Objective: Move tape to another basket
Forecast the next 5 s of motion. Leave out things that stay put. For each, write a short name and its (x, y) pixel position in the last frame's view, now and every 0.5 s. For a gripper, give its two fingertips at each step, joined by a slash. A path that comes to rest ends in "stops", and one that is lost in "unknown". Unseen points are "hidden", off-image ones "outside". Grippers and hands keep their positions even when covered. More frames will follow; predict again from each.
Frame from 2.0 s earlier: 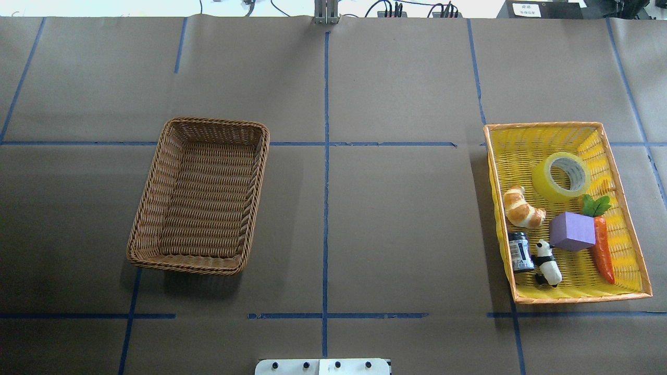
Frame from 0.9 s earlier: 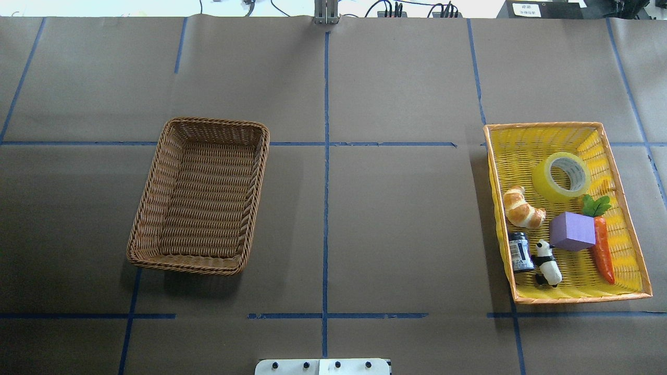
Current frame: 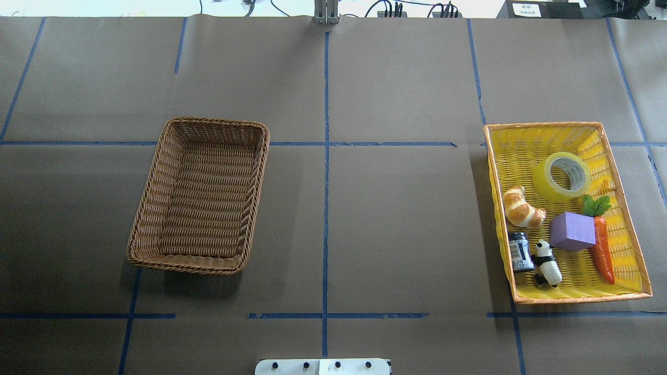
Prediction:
yellow tape roll: (561, 177) (561, 177) (561, 177) (561, 177) (561, 177) (561, 177) (561, 177) (561, 177) (560, 178) (554, 173) (513, 131)
robot's right gripper: outside outside outside (598, 163)/(636, 159) (577, 173)/(613, 169) (569, 175)/(601, 171) (568, 178)/(596, 174) (567, 180)/(592, 177) (575, 182)/(585, 180) (566, 165)/(573, 164) (489, 123)/(497, 125)

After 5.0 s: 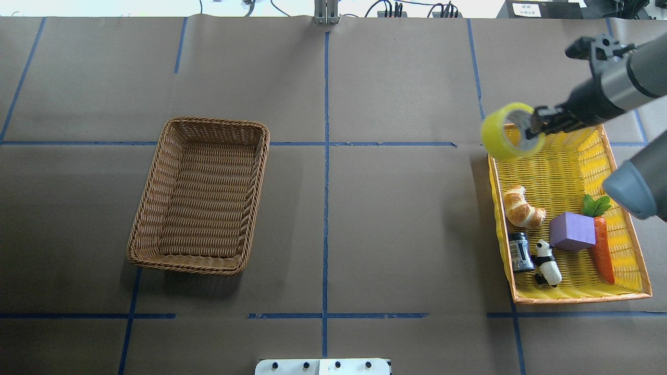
yellow tape roll: (513, 131) (423, 98) (412, 91) (410, 89) (413, 89) (405, 101) (392, 114) (383, 119) (374, 124) (368, 128) (366, 129)
robot's left gripper: outside (51, 94)/(86, 83) (159, 70)/(191, 41) (276, 86)/(295, 35) (321, 87)/(318, 12) (336, 80)/outside (344, 91)/(333, 9) (357, 104)/(347, 23) (364, 108)/(356, 34) (367, 106)/(362, 44) (367, 91)/(366, 70)
robot's right gripper: (489, 123)/(497, 125) (432, 110)/(439, 115) (417, 110)/(422, 117) (415, 114)/(418, 123) (415, 111)/(415, 123) (398, 136)/(397, 148) (385, 148)/(385, 160) (379, 149)/(379, 161) (372, 154)/(373, 166) (366, 159)/(366, 170) (363, 159)/(364, 171)

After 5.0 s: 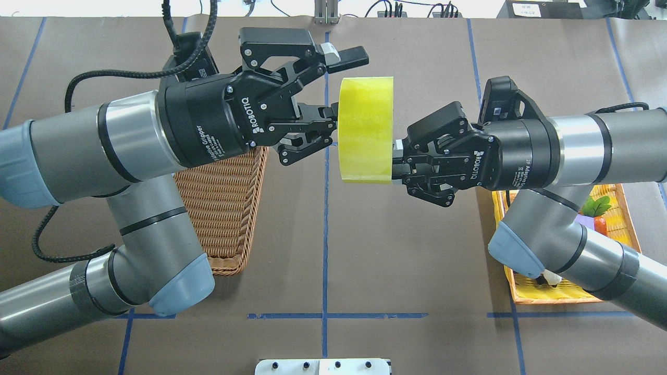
yellow tape roll: (366, 129) (345, 125) (328, 129) (298, 139) (257, 160) (210, 171) (179, 184) (185, 190) (191, 195) (196, 200) (196, 200)
robot's left gripper: (367, 91)/(366, 70) (352, 89)/(352, 89) (336, 93)/(335, 93) (292, 112)/(292, 112) (272, 142)/(272, 142) (225, 165)/(225, 164) (203, 182)/(203, 182) (210, 192)/(210, 192) (216, 199)/(216, 199) (209, 201)/(226, 200) (180, 174)/(221, 172)
robot's right gripper: (363, 159)/(364, 171) (356, 137)/(361, 178) (381, 136)/(385, 190) (419, 124)/(422, 169) (465, 104)/(480, 135) (520, 101)/(543, 122) (533, 113)/(560, 130) (531, 116)/(558, 132) (527, 116)/(554, 132) (525, 115)/(551, 131) (531, 114)/(559, 130)

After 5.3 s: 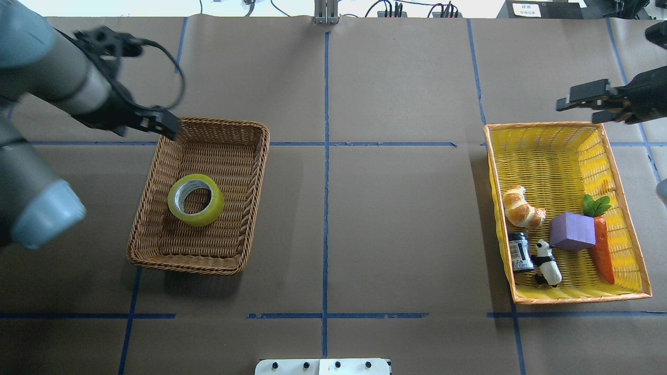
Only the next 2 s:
robot's left gripper: (127, 137)/(173, 140) outside/(8, 109) outside outside outside
robot's right gripper: (556, 107)/(588, 119) (658, 116)/outside outside outside outside

